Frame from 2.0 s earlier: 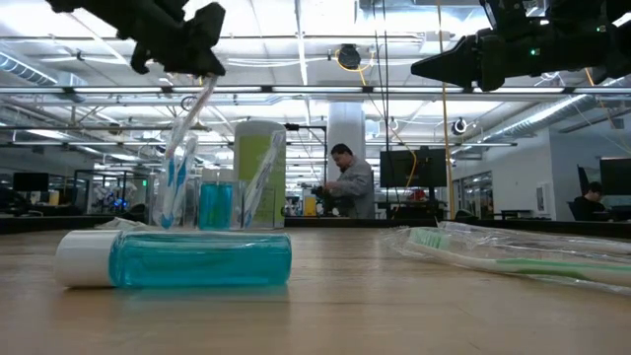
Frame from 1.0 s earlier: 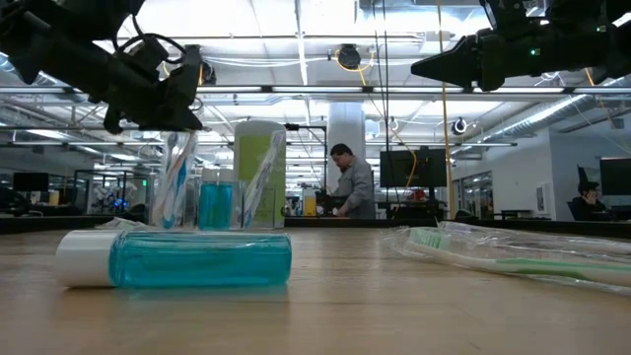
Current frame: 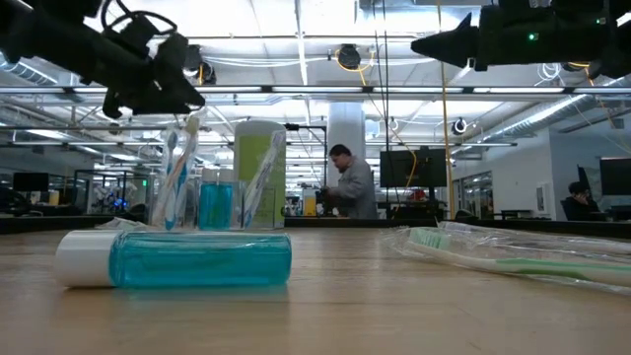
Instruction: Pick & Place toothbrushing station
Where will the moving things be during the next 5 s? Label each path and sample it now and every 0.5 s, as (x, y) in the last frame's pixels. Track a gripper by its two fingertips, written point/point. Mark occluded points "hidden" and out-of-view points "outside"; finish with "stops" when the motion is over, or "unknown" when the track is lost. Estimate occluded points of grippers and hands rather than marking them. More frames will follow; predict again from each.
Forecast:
blue mouthwash bottle: (174, 259) (174, 259) (174, 259) (174, 259) (174, 259) (174, 259) (175, 259) (178, 258) (183, 258) (214, 161) (233, 93)
robot's left gripper: (193, 108)/(206, 100) (215, 57)/(219, 39) outside outside outside (150, 184)/(119, 174) (130, 258)/(91, 264) (132, 255)/(92, 260) (133, 254)/(106, 259) (165, 185)/(138, 183) (208, 69)/(192, 73)
robot's right gripper: (412, 45)/(414, 47) (402, 45)/(402, 52) (400, 44)/(400, 49) (399, 46)/(400, 51) (399, 43)/(400, 54) (399, 44)/(400, 53) (399, 46)/(399, 54) (398, 52)/(399, 59) stops

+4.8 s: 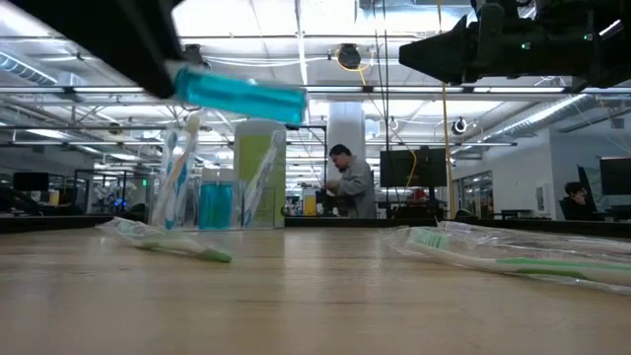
wrapped orange toothbrush: (176, 168) (176, 168) (176, 168) (176, 168) (176, 168) (173, 169) (159, 169) stops
blue mouthwash bottle: (225, 93) (246, 93) (247, 109) (226, 133) (215, 142) (209, 145) (198, 167) (202, 177) (205, 186) (214, 198) (215, 198)
robot's left gripper: (190, 92)/(173, 92) (226, 77)/(212, 85) (232, 91)/(219, 98) (219, 114)/(205, 118) (199, 112)/(185, 115) (198, 129)/(183, 132) (193, 145)/(178, 149) (200, 158)/(186, 161) (211, 162)/(195, 164) (222, 171)/(193, 175) (249, 128)/(226, 137)
robot's right gripper: (398, 52)/(399, 59) (398, 60)/(398, 67) (398, 58)/(398, 69) (400, 68)/(399, 82) (403, 65)/(401, 80) (403, 65)/(401, 80) (402, 58)/(400, 69) stops

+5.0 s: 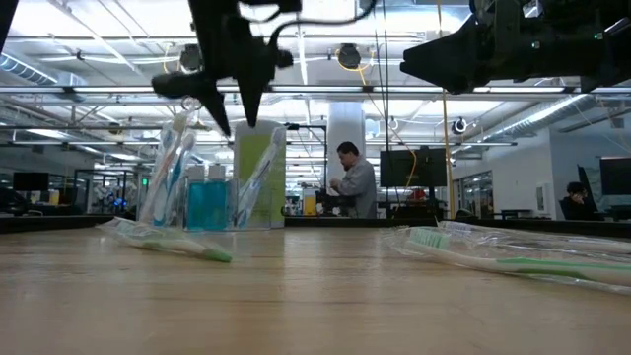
wrapped purple toothbrush: (537, 240) (537, 240) (537, 240) (537, 240) (537, 240) (537, 240) (537, 240) (537, 239) (450, 175) (337, 49) (299, 65)
robot's left gripper: (249, 128)/(226, 137) (223, 50)/(216, 48) (217, 50)/(220, 40) (228, 79)/(233, 69) (229, 83)/(235, 75) (226, 87)/(232, 80) (226, 87)/(232, 80) (226, 87)/(232, 80) (226, 77)/(231, 68) (226, 73)/(231, 64) (231, 65)/(236, 56)
robot's right gripper: (402, 57)/(400, 67) (402, 57)/(400, 67) (404, 98)/(406, 104) (407, 82)/(410, 96) (448, 194)/(456, 198) (464, 233)/(477, 235) (466, 231)/(474, 234) (469, 232)/(471, 233) (395, 138)/(395, 138) (336, 3)/(336, 3) (308, 24)/(308, 24)

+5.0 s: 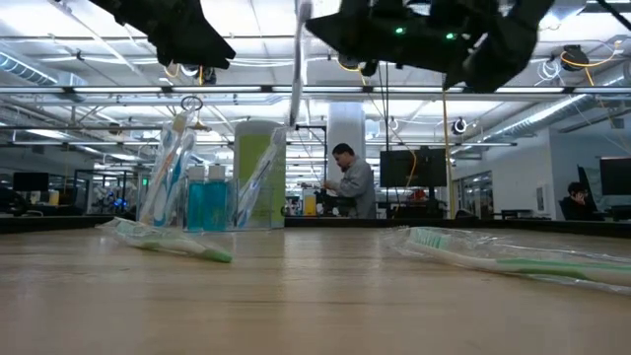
wrapped purple toothbrush: (299, 65) (260, 108) (259, 151) (260, 169) stops
wrapped green toothbrush: (167, 241) (167, 241) (167, 241) (167, 241) (167, 241) (167, 241) (167, 241) (167, 241) (168, 241) (165, 240) (151, 239)
robot's left gripper: (231, 65)/(236, 56) (214, 52)/(218, 41) (214, 53)/(217, 42) (214, 53)/(217, 42) (210, 64)/(214, 53) (220, 74)/(217, 56) (205, 106)/(199, 82) (124, 193)/(149, 176) (102, 233)/(143, 218) (99, 250)/(141, 239) (120, 247)/(157, 238)
robot's right gripper: (308, 24)/(308, 24) (267, 71)/(267, 71) (264, 113)/(264, 113) (263, 139)/(264, 139) (268, 135)/(274, 137) (300, 118)/(306, 123) (305, 114)/(309, 120) (311, 122)/(314, 127) (297, 103)/(300, 107) (290, 91)/(294, 94) (291, 91)/(294, 94)

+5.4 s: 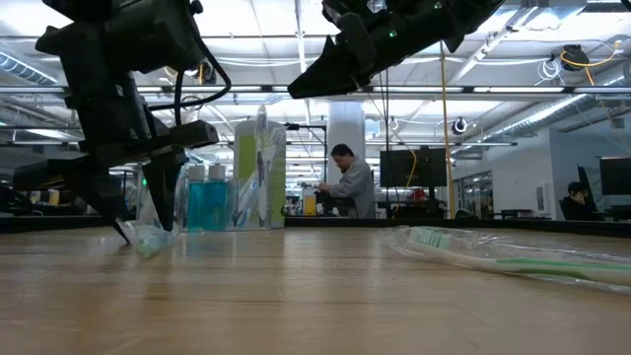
wrapped green toothbrush: (147, 238) (110, 234) (117, 213) (151, 149) (178, 96) (183, 107) (182, 132) (177, 152) (175, 169) (178, 176) (179, 175)
robot's left gripper: (122, 247)/(157, 240) (140, 243)/(146, 242) (179, 221)/(180, 221) (193, 128)/(193, 128) (201, 58)/(201, 58) (192, 70)/(192, 70) (185, 95)/(186, 95) (185, 129)/(186, 129) (175, 154)/(177, 154) (164, 176)/(167, 177) (156, 180)/(170, 182)
robot's right gripper: (291, 91)/(294, 94) (291, 91)/(294, 94) (291, 91)/(294, 95) (293, 96)/(296, 99) (296, 102)/(299, 105) stops

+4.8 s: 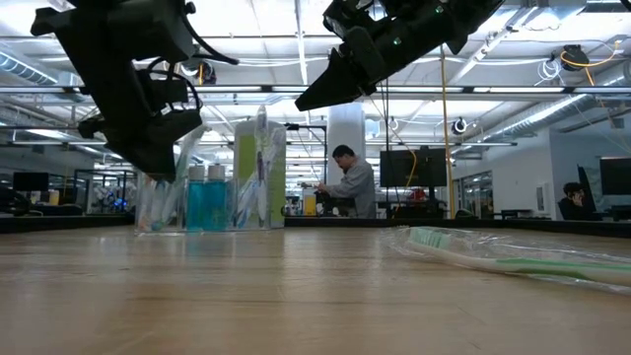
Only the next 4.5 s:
robot's left gripper: (159, 179)/(171, 181) (157, 166)/(172, 164) (171, 137)/(185, 131) (201, 107)/(212, 96) (213, 95)/(221, 83) stops
robot's right gripper: (298, 105)/(300, 107) (298, 105)/(300, 107) (298, 104)/(300, 108) (304, 113)/(306, 117) (365, 154)/(365, 163) (411, 142)/(414, 165) (441, 197)/(451, 217) (445, 237)/(455, 252) (454, 243)/(457, 249) (444, 245)/(444, 245)

